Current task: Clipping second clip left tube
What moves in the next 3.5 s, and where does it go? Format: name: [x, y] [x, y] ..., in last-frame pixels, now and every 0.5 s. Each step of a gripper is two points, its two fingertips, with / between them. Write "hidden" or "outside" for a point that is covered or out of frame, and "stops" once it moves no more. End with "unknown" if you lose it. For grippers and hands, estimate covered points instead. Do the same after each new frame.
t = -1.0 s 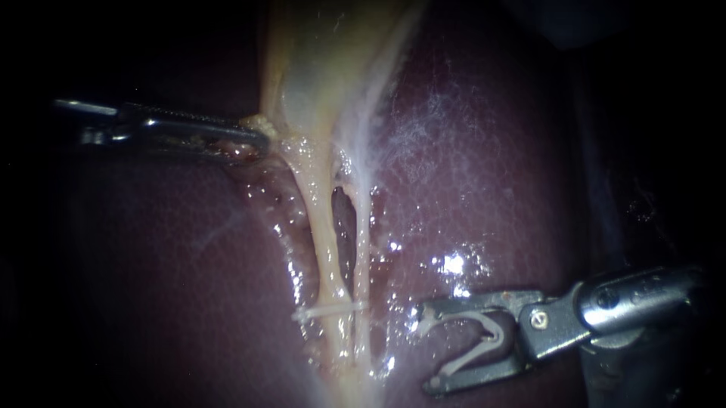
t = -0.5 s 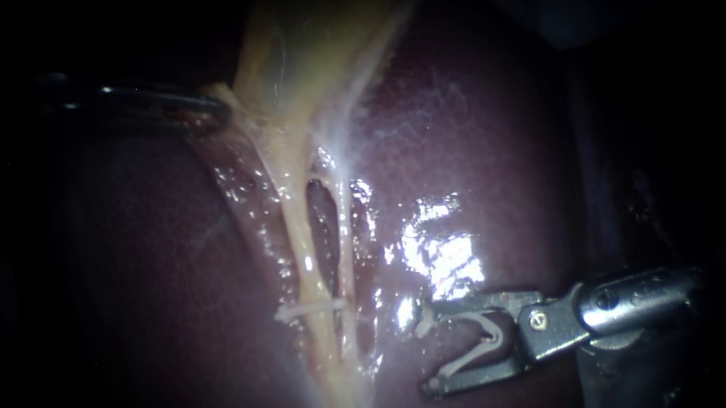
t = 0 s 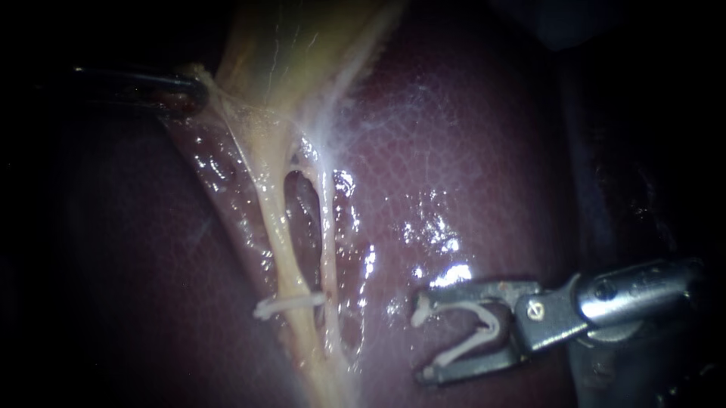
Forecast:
white surgical clip: [459, 326] [411, 302] [363, 278] [341, 277] [314, 280] [305, 279] [296, 278] [288, 277]
left gripper: [206, 86]/[204, 99] [209, 89]/[206, 102] [211, 92]/[209, 105] [212, 93]/[210, 107] [216, 96]/[213, 109] stops
right gripper: [415, 296]/[419, 376] [372, 273]/[368, 347] [328, 250]/[316, 317] [309, 256]/[299, 308] [284, 262]/[271, 311] [269, 266]/[261, 303] [254, 271]/[250, 296] [243, 274]/[242, 290]

